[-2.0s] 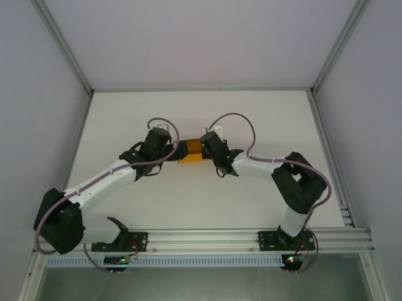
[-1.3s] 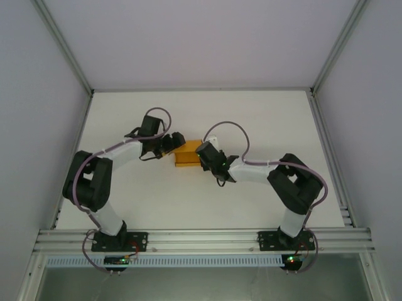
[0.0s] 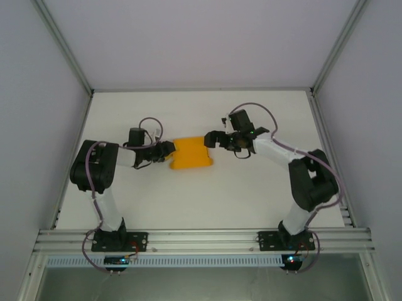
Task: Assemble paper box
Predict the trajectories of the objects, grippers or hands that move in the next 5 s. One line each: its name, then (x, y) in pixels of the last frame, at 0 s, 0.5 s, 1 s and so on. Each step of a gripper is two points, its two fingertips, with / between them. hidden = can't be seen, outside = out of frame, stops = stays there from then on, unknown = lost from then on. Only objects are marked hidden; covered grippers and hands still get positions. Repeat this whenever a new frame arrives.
orange paper box: (191, 152) (188, 153) (187, 152) (185, 145) (214, 142) (222, 145) (220, 144) (216, 148) (210, 155) (204, 163) (206, 163)
robot's left gripper: (175, 151)/(178, 147) (173, 151)/(175, 148) (172, 151)/(174, 147) (171, 140)/(179, 133) (183, 130)/(200, 149) (192, 133)/(203, 156) (198, 138)/(204, 153) (199, 140)/(203, 150) (190, 151)/(193, 160) (186, 161)/(189, 169) (189, 161)/(192, 169)
robot's right gripper: (206, 141)/(223, 143) (196, 142)/(211, 148) (190, 141)/(199, 147) (194, 136)/(199, 140) (225, 134)/(230, 140) (233, 138)/(236, 146) (231, 138)/(234, 146) (230, 135)/(235, 149) (245, 116)/(262, 125) (234, 137)/(251, 127) (223, 148)/(231, 140)

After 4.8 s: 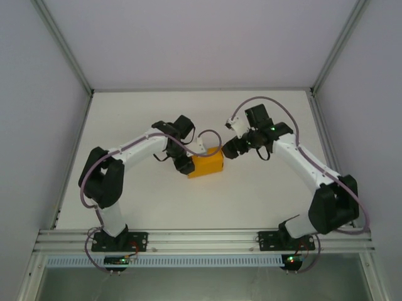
robot's left gripper: (188, 162)/(191, 169) (189, 161)/(192, 169) (188, 161)/(191, 168) (188, 161)/(191, 168) (189, 160)/(192, 167) (189, 160)/(192, 167) (187, 150)/(197, 167) (175, 145)/(186, 154) (178, 149)/(185, 153) (182, 150)/(183, 151) (184, 152)/(184, 152)
robot's right gripper: (224, 149)/(236, 139) (223, 148)/(225, 146) (222, 149)/(222, 149) (222, 150)/(222, 150) (222, 148)/(222, 148) (222, 151)/(222, 151) (223, 152)/(223, 152) (224, 153)/(224, 153) (221, 151)/(221, 151) (221, 152)/(221, 152) (222, 155)/(222, 155)

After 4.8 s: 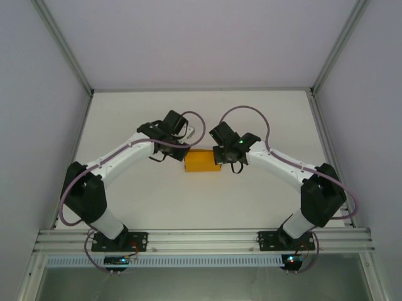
robot's left gripper: (183, 150)/(184, 151) (183, 154)/(184, 154) (184, 154)/(184, 154) (186, 161)/(186, 161) (187, 160)/(188, 160) (188, 159)/(188, 159) (181, 159)/(192, 162) (173, 149)/(190, 150) (183, 160)/(187, 159) (185, 159)/(186, 158) (177, 152)/(193, 151)
robot's right gripper: (221, 154)/(221, 154) (221, 155)/(221, 155) (220, 155)/(220, 155) (220, 157)/(220, 157) (213, 159)/(229, 155) (221, 145)/(234, 145) (221, 151)/(230, 152) (219, 153)/(227, 154) (219, 155)/(223, 156) (220, 155)/(220, 155) (217, 151)/(227, 150)

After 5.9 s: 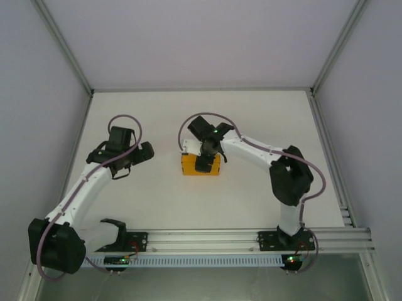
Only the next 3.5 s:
orange paper box: (201, 164) (202, 157) (202, 157) (202, 166) (210, 152) (208, 157) stops
robot's left gripper: (126, 157)/(147, 149) (125, 157)/(146, 149) (125, 163)/(147, 154) (126, 162)/(147, 153) (126, 161)/(147, 153) (125, 161)/(146, 152) (108, 152)/(130, 144) (103, 151)/(125, 144)
robot's right gripper: (199, 166)/(202, 147) (205, 155)/(206, 141) (202, 167)/(203, 146) (201, 174)/(203, 159) (210, 152)/(212, 140) (201, 181)/(203, 159) (245, 144)/(266, 134) (271, 150)/(293, 153)

